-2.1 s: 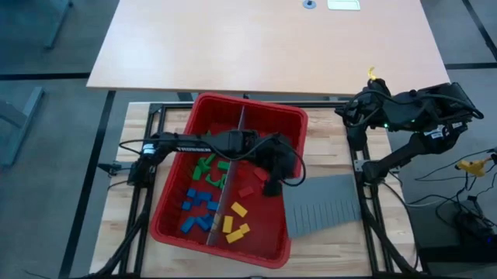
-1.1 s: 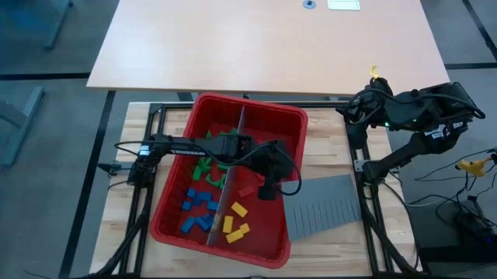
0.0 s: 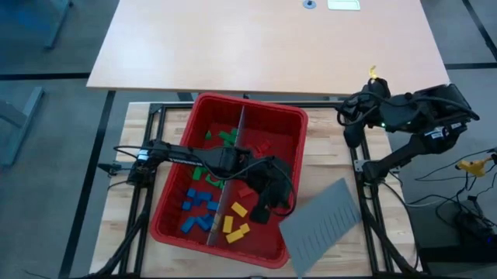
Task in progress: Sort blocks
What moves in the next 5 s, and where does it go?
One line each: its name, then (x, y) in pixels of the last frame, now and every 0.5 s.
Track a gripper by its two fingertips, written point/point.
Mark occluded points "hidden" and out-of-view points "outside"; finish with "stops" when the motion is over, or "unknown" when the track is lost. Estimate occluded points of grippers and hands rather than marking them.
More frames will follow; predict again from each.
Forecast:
short grey divider: (320, 226) (322, 251) (322, 257) (322, 257) (322, 257) (322, 257) (322, 255) (319, 242) (317, 229) (315, 221) (315, 221)
left gripper: (284, 208)/(280, 211) (285, 214)/(281, 217) (280, 208)/(276, 211) (270, 179)/(267, 182) (261, 150)/(259, 153) (256, 137)/(255, 140) (255, 134)/(254, 138) (255, 132)/(253, 136) (254, 130)/(252, 134) (251, 131)/(248, 135) (244, 137)/(241, 140)
right gripper: (336, 109)/(337, 112) (329, 117)/(330, 120) (327, 151)/(328, 155) (323, 181)/(324, 184) (320, 211)/(321, 214) (318, 229)/(320, 231) (317, 233)/(319, 235) (315, 213)/(317, 216) (313, 193)/(316, 196) (311, 177)/(313, 179) (308, 165)/(310, 168)

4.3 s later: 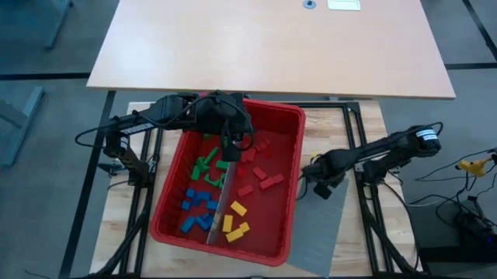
long grey divider: (226, 176) (226, 176) (226, 176) (222, 176) (213, 175) (210, 175) (210, 175) (211, 175) (212, 172) (212, 159) (228, 130)
red plastic bin: (230, 178) (230, 178) (230, 178) (226, 178) (218, 176) stops
green block: (222, 164) hidden hidden hidden (203, 166) (203, 166) (203, 166) (205, 166) (206, 165) (206, 164) hidden
left gripper: (253, 129)/(252, 133) (247, 135)/(244, 138) (241, 141)/(236, 143) (234, 144)/(229, 145) (228, 143)/(223, 144) (228, 140)/(219, 144) (226, 142)/(212, 146) (220, 147)/(211, 149) (218, 146)/(215, 147) (220, 130)/(217, 132) (222, 112)/(221, 115)
right gripper: (312, 181)/(315, 184) (309, 170)/(311, 173) (307, 159)/(308, 162) (300, 150)/(300, 153) (285, 146)/(286, 148) (280, 140)/(280, 142) (280, 138)/(280, 141) (280, 139)/(281, 141) (282, 137)/(283, 140) (285, 132)/(286, 135) (294, 119)/(294, 122)

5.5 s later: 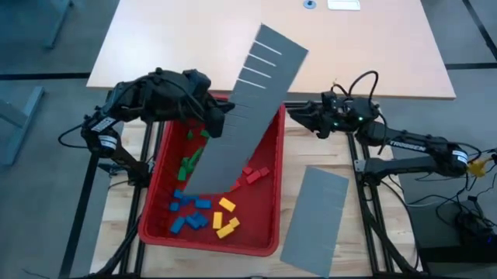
short grey divider: (315, 221) (315, 221) (315, 221) (315, 221) (317, 220) (328, 213) (332, 210) stops
long grey divider: (245, 114) (252, 108) (264, 108) (275, 109) (286, 109) (293, 105) (296, 97) (299, 90) (304, 86) (309, 82) (318, 88)
red plastic bin: (215, 174) (215, 174) (216, 174) (216, 174) (222, 175) (247, 178) (257, 179) stops
green block: hidden hidden hidden hidden (213, 165) (227, 170) (233, 173) stops
left gripper: (235, 104)/(233, 107) (238, 101)/(237, 104) (248, 104)/(246, 107) (257, 106)/(256, 109) (265, 109)/(264, 112) (269, 111)/(268, 115) (271, 110)/(270, 113) (273, 107)/(273, 110) (281, 108)/(280, 111) (289, 109)/(288, 112) (297, 113)/(297, 116)
right gripper: (287, 109)/(290, 115) (283, 108)/(285, 111) (290, 104)/(292, 107) (297, 101)/(298, 103) (304, 96)/(304, 99) (307, 90)/(308, 92) (308, 81)/(309, 84) (311, 73)/(312, 76) (318, 67)/(319, 70) (325, 61)/(326, 64) (329, 62)/(330, 64)

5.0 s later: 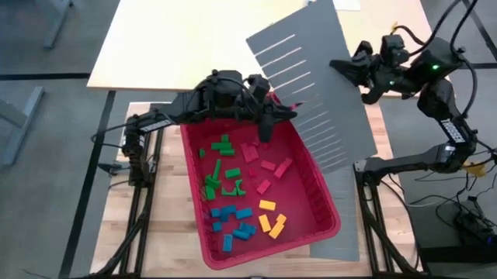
long grey divider: (318, 88) (318, 98) (322, 100) (325, 102) (331, 106) (336, 111) (341, 113) (343, 126) (345, 137) (337, 146) (323, 167)
left gripper: (297, 113)/(297, 116) (297, 119)/(296, 122) (283, 123)/(280, 127) (269, 127)/(265, 132) (258, 130)/(252, 136) (257, 130)/(252, 136) (257, 130)/(252, 136) (257, 130)/(252, 136) (257, 130)/(252, 136) (257, 130)/(252, 136) (254, 133)/(249, 139)
right gripper: (329, 62)/(330, 64) (328, 75)/(328, 78) (329, 77)/(330, 80) (330, 80)/(331, 82) (332, 86)/(332, 88) (339, 96)/(340, 98) (346, 100)/(347, 103) (353, 108)/(354, 111) (356, 112)/(358, 115) (353, 112)/(357, 116) (349, 110)/(358, 117)

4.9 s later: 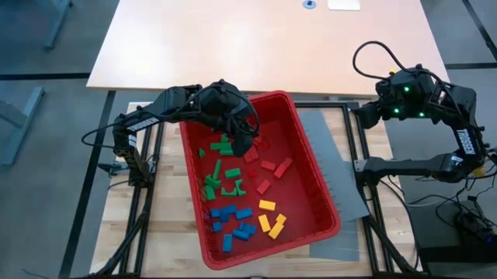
red plastic bin: (257, 179) (257, 179) (257, 179) (257, 179) (240, 179) (223, 179) stops
green block: (233, 173) (233, 173) (233, 173) hidden hidden (209, 170) stops
left gripper: (257, 130)/(252, 136) (242, 144)/(236, 149) (228, 164)/(221, 166) (203, 178)/(197, 180) (191, 171)/(185, 173) (178, 164)/(173, 166) (194, 163)/(188, 168) (208, 163)/(205, 173) (211, 163)/(209, 175) stops
right gripper: (352, 110)/(360, 117) (340, 111)/(348, 116) (328, 113)/(334, 117) (324, 114)/(328, 117) (309, 115)/(313, 117) (295, 115)/(297, 118) (292, 116)/(293, 118) (286, 117)/(287, 120) (278, 130)/(278, 133) (274, 145)/(275, 147) (274, 149)/(275, 151)

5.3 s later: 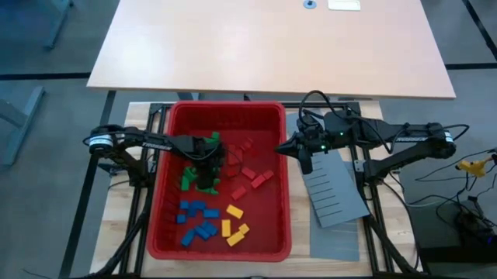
green block: (211, 169) (221, 158) (233, 148) (248, 147) (257, 149) (260, 151) (264, 149) (293, 145) hidden hidden (288, 176)
left gripper: (213, 165)/(213, 173) (221, 154)/(223, 162) (231, 145)/(233, 153) (244, 144)/(246, 153) (253, 146)/(255, 155) (256, 146)/(258, 158) (251, 144)/(253, 162) (241, 144)/(242, 164) (237, 145)/(238, 164) (232, 145)/(232, 163) (223, 144)/(223, 161)
right gripper: (274, 149)/(275, 151) (274, 147)/(274, 150) (273, 144)/(274, 149) (272, 140)/(272, 150) (268, 142)/(266, 154) (263, 146)/(262, 157) (268, 144)/(267, 155) (297, 140)/(296, 150) (314, 138)/(310, 150) (309, 137)/(303, 150) (301, 137)/(296, 147)

